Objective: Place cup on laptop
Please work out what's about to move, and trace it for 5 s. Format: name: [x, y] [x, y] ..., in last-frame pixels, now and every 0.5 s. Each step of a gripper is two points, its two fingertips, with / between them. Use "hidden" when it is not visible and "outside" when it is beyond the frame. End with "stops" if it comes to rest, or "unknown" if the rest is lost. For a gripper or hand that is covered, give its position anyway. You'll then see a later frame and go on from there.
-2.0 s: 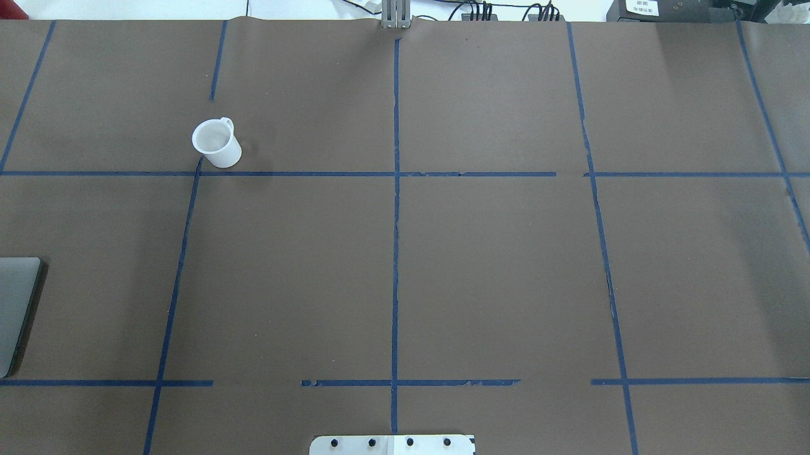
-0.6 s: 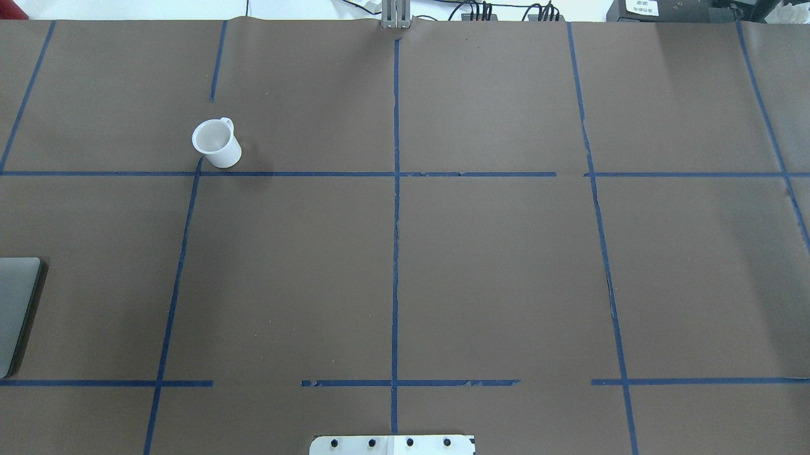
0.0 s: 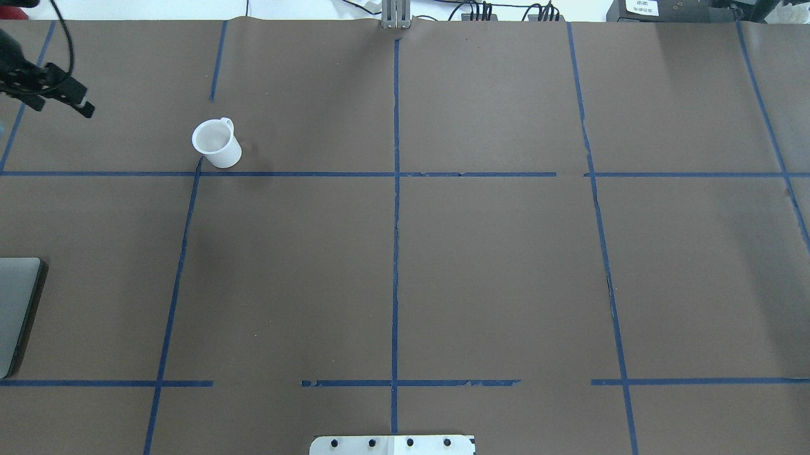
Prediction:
white cup with handle: [218, 143] [218, 143] [218, 143] [218, 143] [198, 133] [165, 117] [140, 105] hidden hidden hidden hidden
robot's left gripper: [44, 106]/[89, 113] [154, 87]/[197, 90] [199, 98]/[239, 103] [207, 123]/[241, 127] [222, 138]/[232, 139] [208, 124]/[215, 124] [119, 91]/[127, 91] outside outside outside outside

